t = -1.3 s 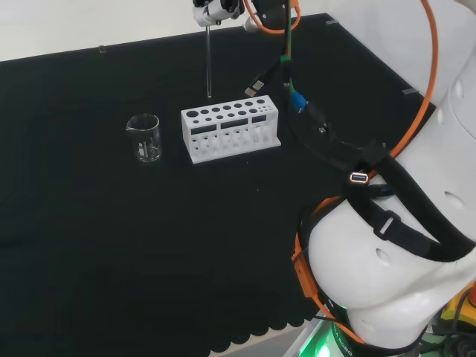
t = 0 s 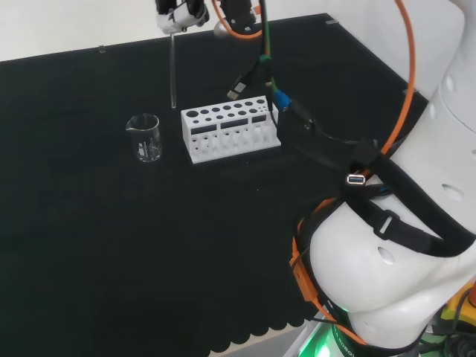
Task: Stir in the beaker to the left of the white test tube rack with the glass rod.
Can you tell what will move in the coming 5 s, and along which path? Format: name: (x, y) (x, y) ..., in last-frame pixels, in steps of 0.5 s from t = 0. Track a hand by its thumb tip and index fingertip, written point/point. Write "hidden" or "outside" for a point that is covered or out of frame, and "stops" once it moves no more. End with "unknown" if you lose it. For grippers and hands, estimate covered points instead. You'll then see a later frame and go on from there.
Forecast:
glass stirring rod: (173, 66) (154, 74) (139, 81) (139, 88) (144, 96) (149, 104) (143, 109) (137, 105) (140, 102) (149, 112) (148, 119)
robot hand: (176, 30)/(168, 29) (155, 37)/(148, 37) (139, 43)/(131, 44) (139, 51)/(131, 52) (144, 60)/(136, 61) (149, 69)/(142, 70) (142, 76)/(135, 77) (135, 72)/(128, 73) (139, 68)/(131, 70) (149, 80)/(142, 82) (149, 88)/(141, 89)

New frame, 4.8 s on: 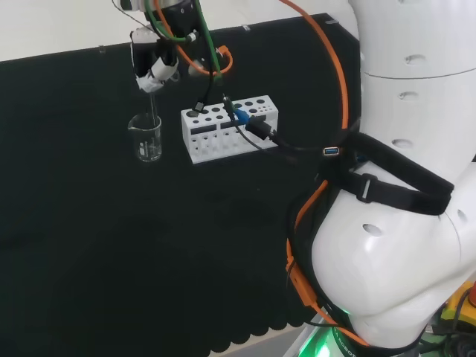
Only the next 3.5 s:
glass stirring rod: (154, 118) (142, 118) (133, 108) (138, 106) (142, 110) (138, 105) (141, 101) (150, 99)
robot hand: (155, 86)/(147, 88) (142, 88)/(134, 89) (132, 75)/(124, 77) (137, 73)/(130, 75) (142, 76)/(134, 78) (137, 71)/(129, 73) (141, 67)/(134, 68) (152, 64)/(144, 65)

